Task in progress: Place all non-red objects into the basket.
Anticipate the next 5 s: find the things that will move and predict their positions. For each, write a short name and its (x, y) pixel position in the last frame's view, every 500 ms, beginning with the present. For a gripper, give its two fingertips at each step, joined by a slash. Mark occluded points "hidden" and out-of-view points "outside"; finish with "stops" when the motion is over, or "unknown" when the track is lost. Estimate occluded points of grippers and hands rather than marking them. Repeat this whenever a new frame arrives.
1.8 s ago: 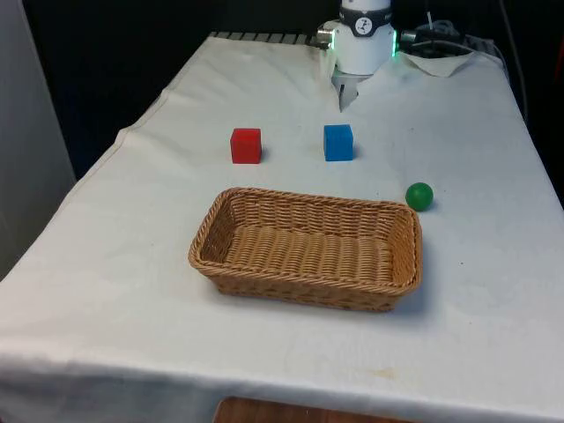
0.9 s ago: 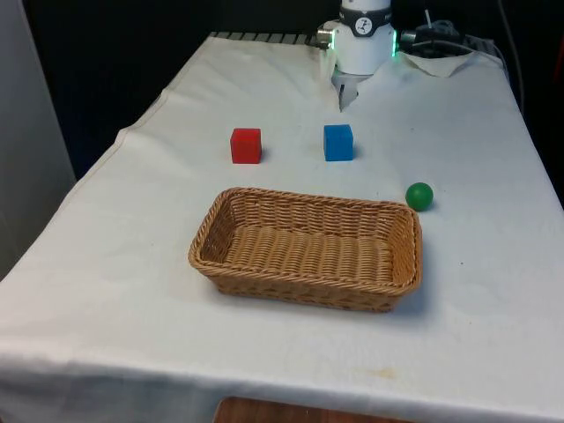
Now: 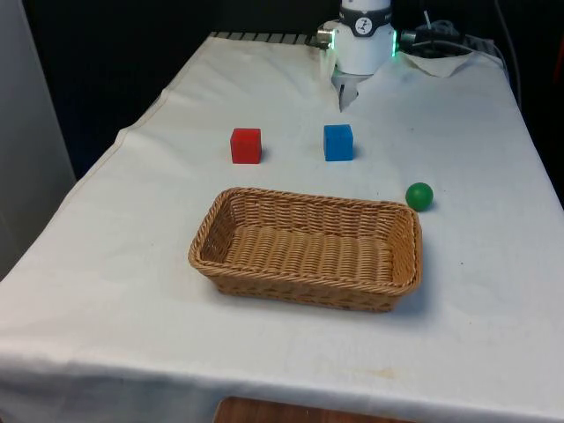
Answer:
black two-finger gripper: outside outside (323, 33)/(382, 30) (321, 60)/(378, 57) (320, 86)/(374, 84) (318, 107)/(370, 107) (316, 122)/(368, 123) (316, 136)/(366, 137) (315, 145)/(365, 147) (315, 142)/(366, 144) (315, 139)/(366, 142)

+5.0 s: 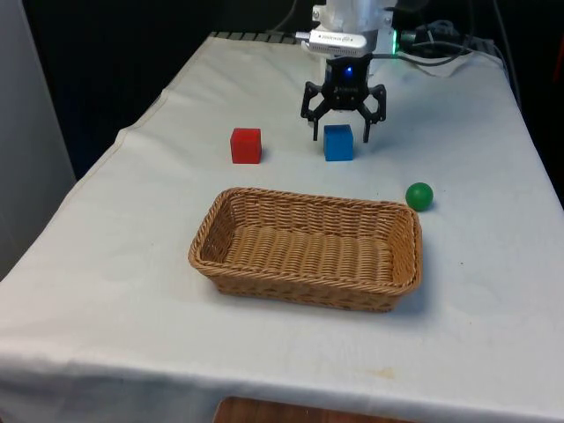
blue cube: (338, 143) (338, 143) (341, 140) (346, 134) (360, 115) (368, 95) (372, 72) (375, 51) (378, 43) (362, 89) (334, 135)
black two-finger gripper: (315, 139)/(366, 142) (317, 142)/(363, 144) (323, 141)/(362, 142) (330, 137)/(363, 137) (342, 118)/(377, 118) (349, 99)/(387, 98) (351, 76)/(392, 74) (352, 54)/(397, 52) (352, 46)/(402, 45) (336, 93)/(386, 93) (310, 138)/(358, 140)

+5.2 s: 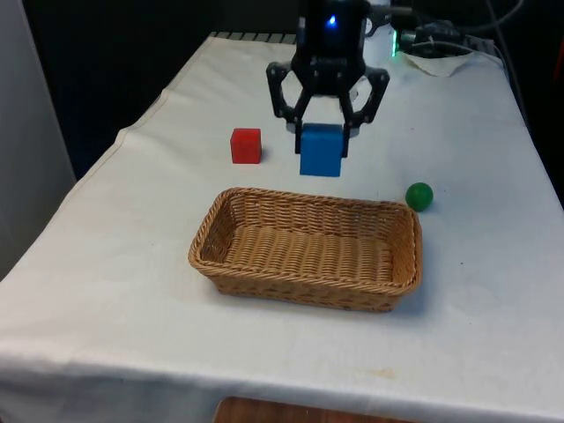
blue cube: (322, 150) (285, 188) (261, 224) (261, 238) (261, 244) stops
black two-finger gripper: (298, 152)/(345, 156) (263, 190)/(307, 196) (240, 225)/(282, 233) (234, 232)/(289, 241) (234, 222)/(297, 230) (239, 199)/(306, 207) (252, 178)/(323, 184) (288, 158)/(362, 160) (329, 138)/(406, 138) (363, 122)/(442, 119) (386, 111)/(465, 105)

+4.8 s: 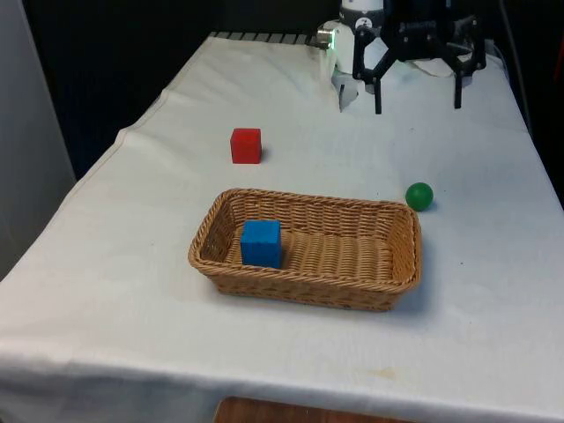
green ball: (420, 197) (420, 197) (420, 197) (420, 197) (420, 197) (420, 197) (420, 197) (420, 197) (420, 195) (423, 186) (426, 176)
black two-finger gripper: (378, 113)/(457, 108) (398, 108)/(476, 100) (403, 117)/(476, 108) (407, 125)/(477, 115) (406, 139)/(471, 129) (405, 157)/(467, 148) (404, 174)/(463, 165) (399, 189)/(456, 180) (396, 199)/(450, 191) (402, 194)/(447, 188) (408, 188)/(445, 184)

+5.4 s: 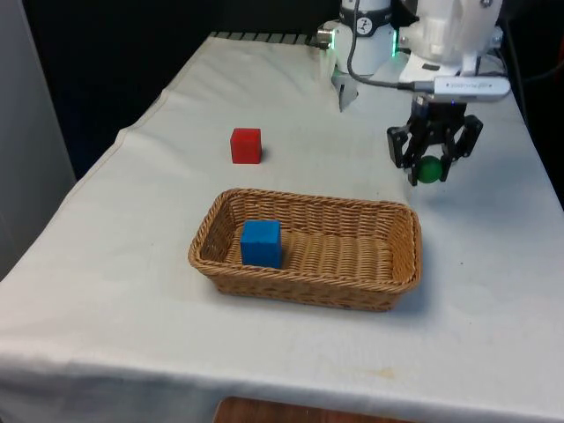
green ball: (428, 169) (436, 144) (439, 129) (436, 157) (403, 191) (362, 218) (335, 242) (312, 246) (296, 234) (293, 226) (293, 226)
black two-finger gripper: (413, 184)/(442, 181) (420, 160)/(451, 156) (423, 146)/(456, 142) (419, 176)/(453, 171) (385, 210)/(420, 205) (344, 236)/(379, 231) (316, 255)/(356, 249) (303, 255)/(363, 247) (303, 236)/(371, 226) (310, 205)/(380, 194) (317, 171)/(389, 161)

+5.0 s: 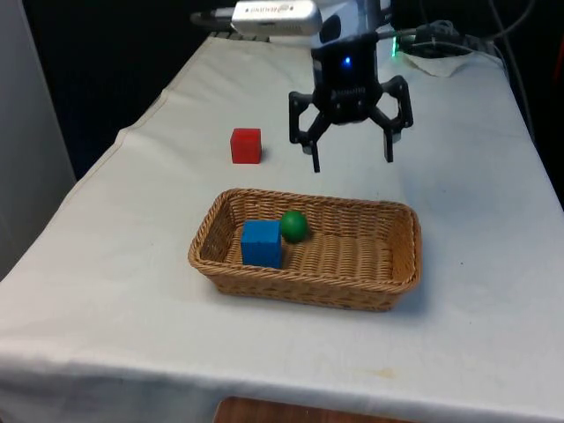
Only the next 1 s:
black two-finger gripper: (317, 171)/(389, 161) (324, 142)/(397, 130) (327, 132)/(399, 122)

